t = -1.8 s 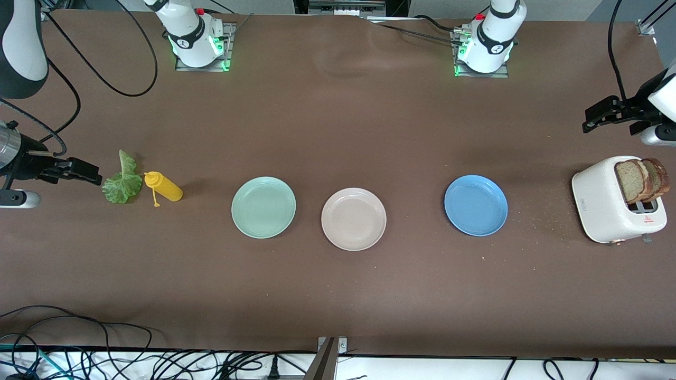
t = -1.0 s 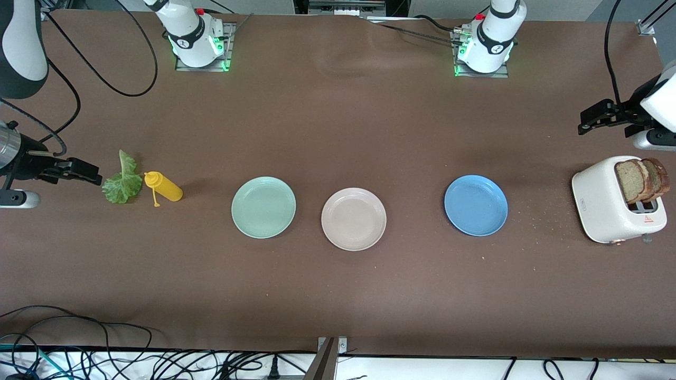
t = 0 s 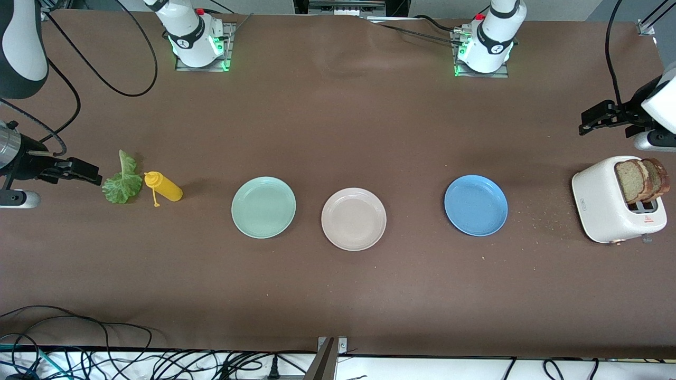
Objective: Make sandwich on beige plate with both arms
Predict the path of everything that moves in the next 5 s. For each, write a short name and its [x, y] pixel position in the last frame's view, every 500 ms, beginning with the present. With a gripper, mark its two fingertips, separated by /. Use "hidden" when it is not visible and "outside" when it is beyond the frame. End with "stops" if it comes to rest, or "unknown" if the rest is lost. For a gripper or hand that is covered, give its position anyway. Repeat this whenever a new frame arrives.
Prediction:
robot's left gripper: [581, 130]/[625, 133] [581, 132]/[624, 134] [581, 132]/[624, 134] [581, 132]/[624, 135] [581, 132]/[624, 135] [581, 132]/[624, 134] [581, 132]/[624, 134] [581, 132]/[624, 134] [581, 132]/[624, 134] [581, 132]/[624, 134] [598, 143]/[637, 141]

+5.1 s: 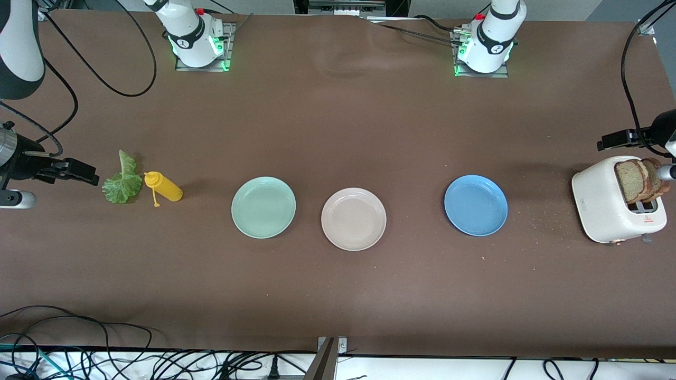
bread slice: [628, 183] [628, 183] [628, 183] [628, 183] [628, 183] [628, 183] [628, 183] [631, 183] [638, 183] [607, 184] [523, 186]
robot's left gripper: [599, 145]/[638, 142] [609, 153]/[650, 149] [619, 167]/[659, 162] [640, 178]/outside [627, 187]/[663, 180] [619, 189]/[654, 182] [620, 186]/[642, 182] [636, 180]/[641, 179] [653, 177]/[658, 176] [623, 175]/[627, 174] [532, 179]/[535, 179]

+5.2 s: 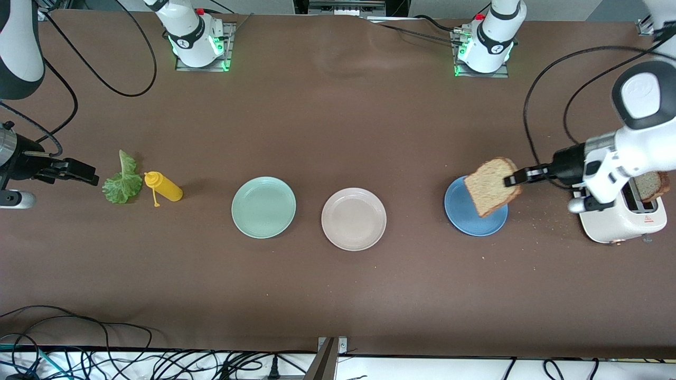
bread slice: [492, 187] [431, 196] [389, 205] [369, 209] [356, 212] [351, 216] [354, 219] stops
green lettuce leaf: [122, 180] [122, 180] [122, 180] [122, 180] [122, 180] [122, 180] [122, 180] [123, 180] [125, 180] [125, 181] [105, 185]
robot's left gripper: [503, 183]/[505, 182] [437, 196]/[439, 196] [400, 205]/[402, 206] [376, 208]/[377, 209] [363, 210]/[365, 210] [359, 212]/[363, 213] [360, 215]/[374, 219] [366, 219]/[382, 223] [377, 221]/[396, 225] [417, 221]/[440, 223] [471, 213]/[499, 215]
robot's right gripper: [55, 180]/[94, 182] [55, 180]/[94, 182] [54, 180]/[94, 182] [49, 180]/[88, 182] [41, 188]/[76, 194] [70, 189]/[101, 194] [94, 173]/[123, 178] [107, 174]/[133, 179] [119, 175]/[131, 178] [125, 176]/[125, 176] [102, 180]/[102, 180]

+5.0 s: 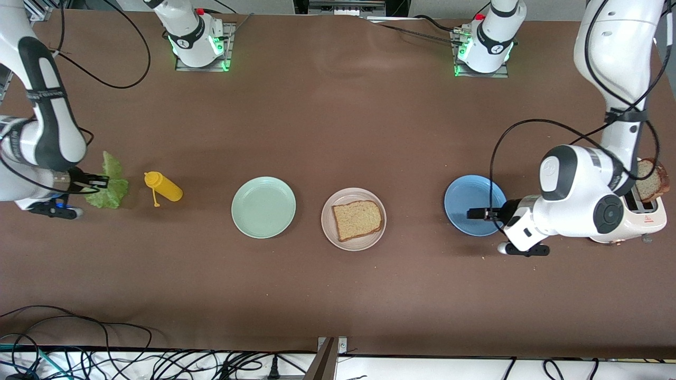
green lettuce leaf: [107, 185] [90, 193] [118, 205] [214, 213] [270, 219] [320, 223] [335, 223] [347, 223] [358, 221] stops
robot's left gripper: [468, 214]/[495, 216] [497, 201]/[529, 202] [541, 185]/[577, 182] [549, 164]/[586, 160] [562, 154]/[602, 150] [572, 150]/[613, 146] stops
robot's right gripper: [105, 180]/[105, 180] [89, 187]/[90, 187] [115, 198]/[115, 198] [207, 204]/[208, 204] [283, 212]/[283, 211] [322, 213]/[322, 213] [348, 214]/[348, 214] [357, 220]/[357, 220] [352, 223]/[360, 221] [319, 233]/[339, 232] [236, 207]/[269, 210]

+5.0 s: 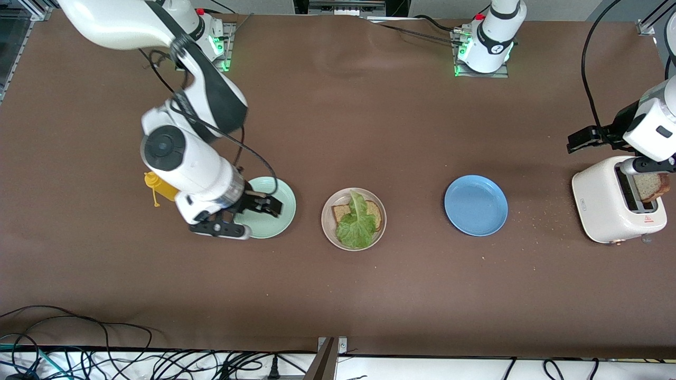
yellow mustard bottle: [164, 187] [164, 187] [164, 187] [164, 187] [164, 187] [164, 187] [164, 187] [164, 188] [165, 192] [166, 196] [172, 203]
robot's right gripper: [243, 210]/[275, 214] [139, 179]/[177, 184] [60, 170]/[101, 180] [62, 168]/[101, 178] [37, 178]/[74, 175] [77, 193]/[97, 170] [104, 195]/[112, 167] [127, 199]/[130, 171] [148, 205]/[149, 177] [164, 210]/[166, 183] [172, 211]/[174, 190]

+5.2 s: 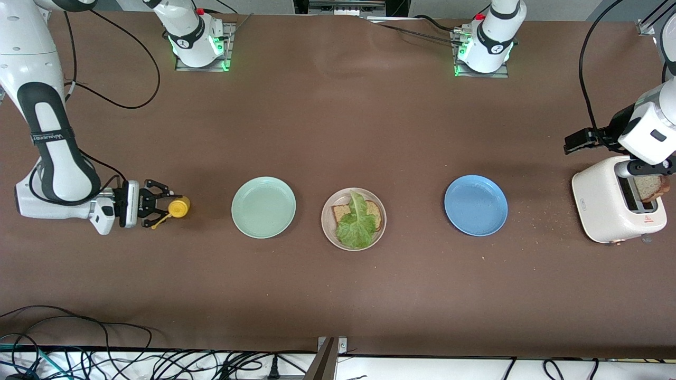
yellow mustard bottle: [179, 208] [202, 216] [249, 217] [262, 213] [276, 209] [285, 206] [270, 213] [238, 225] [190, 226] [158, 214] [152, 207]
robot's left gripper: [566, 149]/[607, 146] [566, 149]/[607, 146] [566, 149]/[606, 146] [566, 149]/[606, 146] [566, 149]/[606, 146] [566, 149]/[606, 146] [566, 149]/[606, 146] [568, 149]/[609, 146] [578, 160]/[615, 154] [621, 158]/[662, 154] [650, 167]/outside
robot's right gripper: [179, 212]/[180, 195] [196, 218]/[197, 210] [229, 217]/[230, 211] [248, 212]/[250, 206] [268, 202]/[268, 197] [274, 206]/[274, 201] [266, 210]/[266, 205] [214, 224]/[217, 218] [170, 222]/[172, 215] [147, 214]/[147, 208] [152, 203]/[152, 197]

